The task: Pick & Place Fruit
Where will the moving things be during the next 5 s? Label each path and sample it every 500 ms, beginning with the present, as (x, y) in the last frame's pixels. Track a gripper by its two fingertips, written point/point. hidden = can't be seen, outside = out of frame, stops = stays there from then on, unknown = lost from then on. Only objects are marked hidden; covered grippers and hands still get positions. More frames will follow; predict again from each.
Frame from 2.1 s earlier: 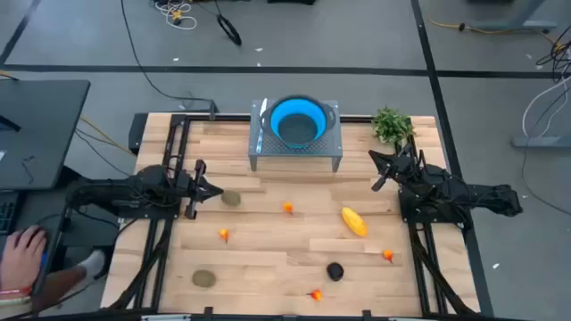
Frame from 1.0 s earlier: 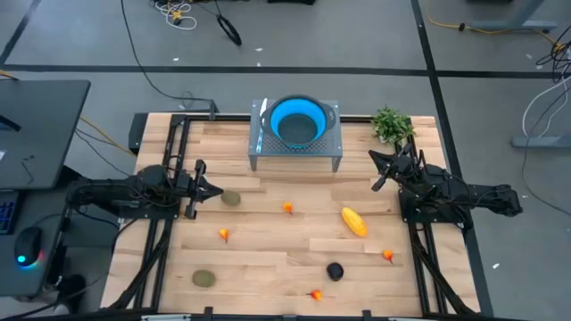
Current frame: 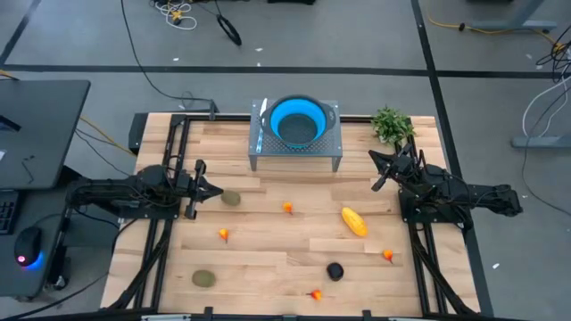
robot's left gripper: (223, 191)/(223, 192) (223, 191)/(223, 192) (223, 191)/(223, 192) (220, 178)/(220, 180) (219, 169)/(219, 170) (230, 169)/(231, 171) (239, 176)/(241, 189) (231, 181)/(235, 196) (230, 183)/(234, 202) (229, 188)/(233, 207) (232, 189)/(235, 207)

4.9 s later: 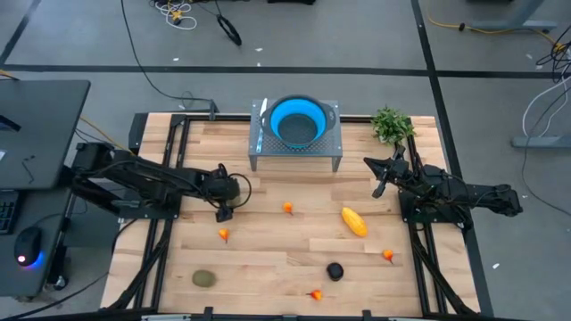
brown kiwi: (231, 198) (231, 198) (231, 198) (231, 198) hidden hidden hidden hidden (283, 103) (287, 103) (290, 104)
robot's left gripper: (231, 190)/(235, 208) (232, 191)/(235, 207) (232, 192)/(235, 206) (232, 192)/(235, 206) (236, 191)/(239, 206) (262, 164)/(264, 182) (276, 117)/(284, 135) (277, 103)/(285, 120) (281, 96)/(290, 111) (283, 94)/(292, 108) (286, 97)/(295, 111)

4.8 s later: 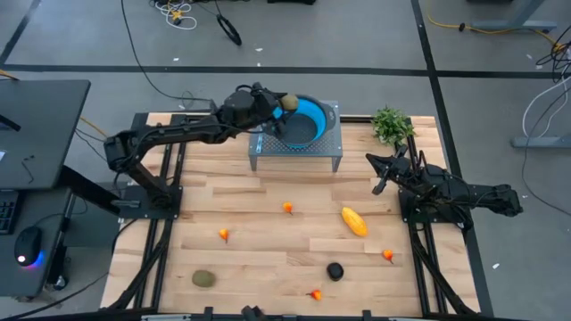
brown kiwi: (289, 103) (291, 107) (309, 125) (290, 119) stops
robot's left gripper: (286, 96)/(295, 110) (288, 100)/(297, 115) (287, 99)/(297, 116) (283, 106)/(292, 127) (284, 123)/(291, 142) (283, 123)/(290, 144) (283, 141)/(288, 163) (276, 160)/(279, 182) (269, 175)/(275, 197) stops
robot's right gripper: (366, 155)/(366, 155) (366, 155)/(366, 155) (365, 156)/(366, 156) (360, 164)/(361, 164) (350, 168)/(351, 167) (338, 190)/(338, 185) (343, 218)/(343, 209) (354, 240)/(355, 231) (357, 239)/(359, 229) (354, 231)/(358, 219) (351, 229)/(356, 217)

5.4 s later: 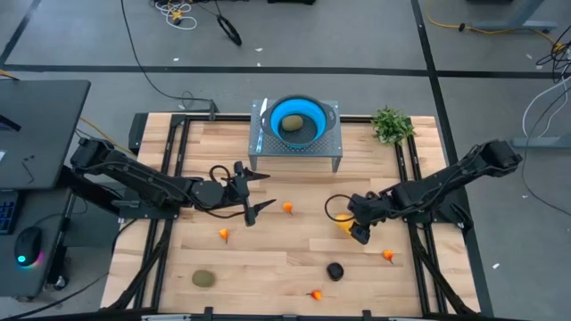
yellow mango: (351, 226) (348, 233) (348, 232) (348, 232) (345, 224) (329, 184) (313, 144) (302, 118) (299, 117) (296, 134) (297, 134)
robot's right gripper: (349, 230)/(354, 218) (348, 234)/(351, 221) (349, 239)/(352, 225) (349, 239)/(351, 225) (346, 239)/(348, 226) (321, 208)/(322, 193) (312, 141)/(321, 127) (298, 119)/(309, 107) (296, 120)/(307, 108) (296, 120)/(309, 107) (294, 138)/(304, 120)

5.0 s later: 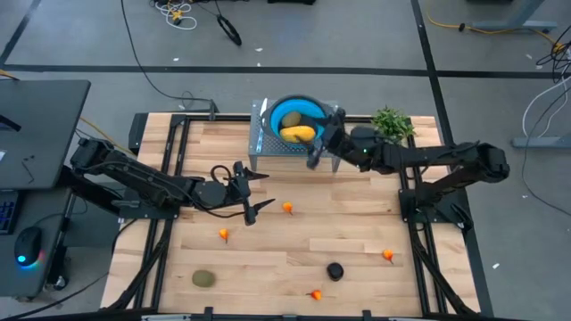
robot's right gripper: (294, 138)/(304, 120) (291, 187)/(294, 168) (282, 209)/(284, 191) (282, 213)/(284, 196) (283, 209)/(287, 193) (284, 211)/(288, 196) (284, 211)/(288, 197) (285, 211)/(289, 197) (284, 211)/(289, 197) (285, 212)/(288, 199) (284, 214)/(287, 201)

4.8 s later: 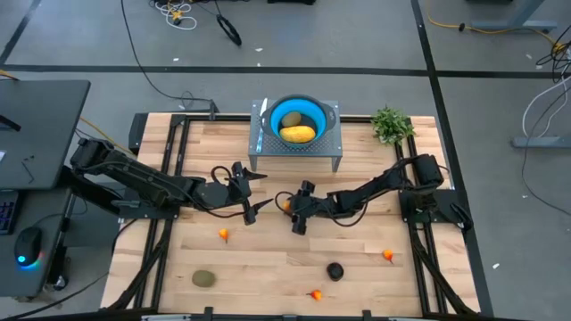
small orange pear: (288, 205) (286, 207) (286, 208) (285, 202) (297, 157) (304, 122) hidden (302, 139) stops
robot's left gripper: (267, 176)/(273, 199) (267, 177)/(273, 199) (267, 177)/(273, 199) (267, 177)/(273, 199) (267, 177)/(274, 199) (268, 177)/(274, 199) (268, 177)/(274, 199) (267, 178)/(273, 200) (267, 178)/(274, 200) (267, 178)/(273, 200) (242, 209)/(247, 227)
robot's right gripper: (284, 213)/(287, 200) (284, 213)/(287, 201) (285, 212)/(287, 202) (282, 206)/(284, 197) (294, 159)/(300, 149) (299, 125)/(306, 116) (299, 125)/(308, 114) (302, 128)/(314, 115) (304, 186)/(309, 171) (311, 201)/(315, 188) (313, 200)/(317, 186)

